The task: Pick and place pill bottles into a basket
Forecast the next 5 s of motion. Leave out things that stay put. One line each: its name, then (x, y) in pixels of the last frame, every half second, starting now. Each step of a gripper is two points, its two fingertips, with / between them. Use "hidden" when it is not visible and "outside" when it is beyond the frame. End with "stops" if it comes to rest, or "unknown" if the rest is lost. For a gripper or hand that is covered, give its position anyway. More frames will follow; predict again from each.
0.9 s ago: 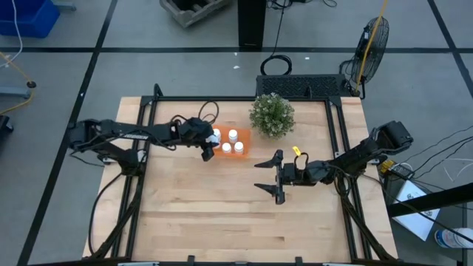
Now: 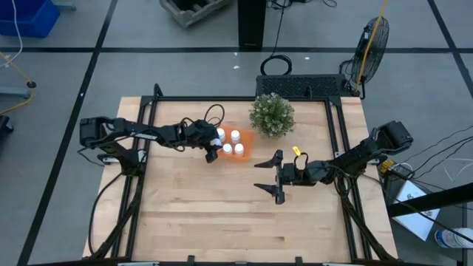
robot's left gripper: (218, 139)/(221, 147) (216, 133)/(219, 141) (211, 164)/(211, 164) (196, 175)/(195, 176) (181, 175)/(181, 175) (179, 180)/(178, 181) (184, 177)/(184, 178) stops
robot's right gripper: (254, 183)/(254, 166) (254, 183)/(254, 167) (255, 174)/(256, 173) (278, 164)/(278, 164) (307, 153)/(307, 153) (303, 162)/(303, 162) (302, 158)/(302, 158) (299, 159)/(299, 159) (302, 154)/(302, 154) stops

